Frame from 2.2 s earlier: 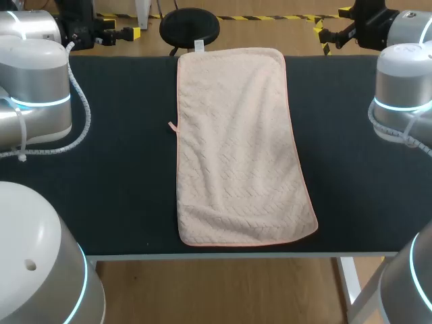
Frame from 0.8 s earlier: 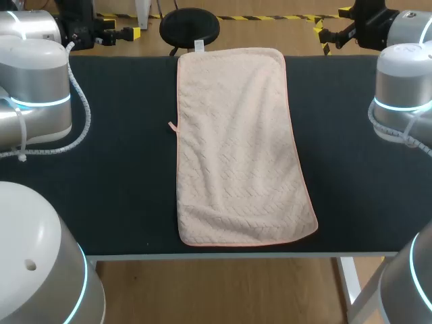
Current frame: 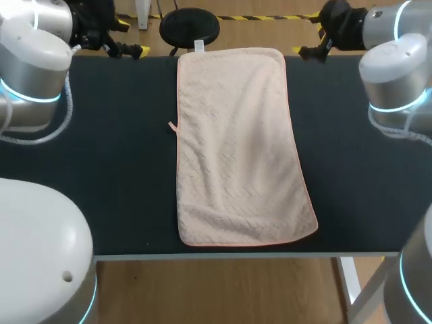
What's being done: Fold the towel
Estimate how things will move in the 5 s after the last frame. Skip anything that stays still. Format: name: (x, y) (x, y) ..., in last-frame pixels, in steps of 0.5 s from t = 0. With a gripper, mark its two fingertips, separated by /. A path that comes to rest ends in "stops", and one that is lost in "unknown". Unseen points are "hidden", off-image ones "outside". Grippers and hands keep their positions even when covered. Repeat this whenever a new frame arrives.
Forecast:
robot's left gripper: (131, 29)/(148, 49) (136, 32)/(143, 57) (157, 54)/(159, 76) (167, 78)/(169, 97) (167, 77)/(168, 96) (178, 97)/(176, 115) (192, 105)/(189, 122) (191, 110)/(190, 127) (191, 115)/(190, 133) (191, 117)/(190, 134) (191, 120)/(190, 126)
robot's right gripper: (293, 50)/(307, 23) (297, 57)/(299, 25) (298, 67)/(294, 38) (296, 82)/(290, 55) (295, 81)/(290, 55) (283, 99)/(281, 77) (282, 117)/(280, 97) (280, 125)/(278, 106) (281, 129)/(279, 111) (281, 131)/(278, 113) (281, 126)/(280, 119)

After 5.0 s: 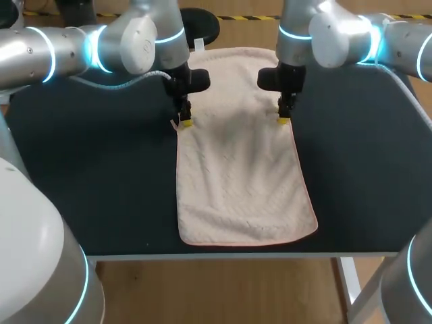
pink towel: (238, 147) (240, 146) (240, 132) (239, 83) (231, 53) (225, 41) (231, 71) (232, 86) (235, 105) (235, 113) (235, 118)
robot's left gripper: (191, 120)/(190, 126) (196, 119)/(196, 119) (186, 83)/(186, 84) (180, 24)/(180, 24) outside outside (171, 59)/(171, 60) (173, 69)/(173, 69) (175, 92)/(175, 92) (182, 104)/(182, 105) (187, 96)/(187, 97)
robot's right gripper: (281, 126)/(280, 119) (283, 113)/(283, 113) (284, 74)/(284, 73) (286, 8)/(286, 7) outside outside (293, 23)/(293, 22) (295, 47)/(295, 46) (294, 79)/(294, 78) (282, 85)/(282, 85) (284, 86)/(284, 85)

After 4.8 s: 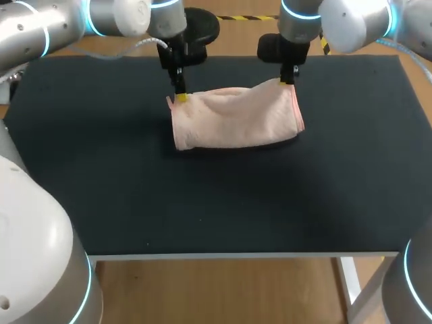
robot's left gripper: (185, 100)/(185, 101) (187, 95)/(187, 98) (174, 88)/(167, 99) (161, 97)/(151, 113) (156, 99)/(150, 119) stops
robot's right gripper: (282, 87)/(282, 86) (284, 85)/(284, 79) (285, 95)/(286, 71) (282, 100)/(283, 75) (283, 103)/(283, 77) (290, 96)/(294, 72) (294, 86)/(306, 70) (292, 95)/(307, 92) (295, 105)/(308, 109) (291, 112)/(302, 118) (284, 116)/(296, 123)

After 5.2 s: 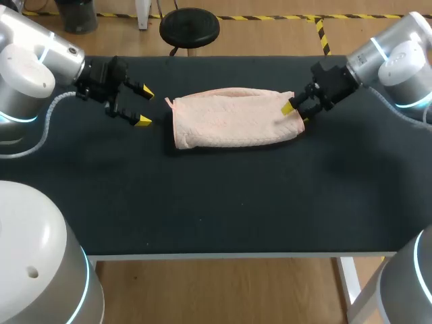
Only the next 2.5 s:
pink towel: (236, 118) (235, 118) (232, 117) (220, 114) (204, 113) (200, 115)
robot's right gripper: (281, 115)/(293, 123) (274, 117)/(285, 123) (269, 111)/(271, 111) (233, 99)/(234, 99) (199, 103)/(201, 103) (177, 102)/(186, 101)

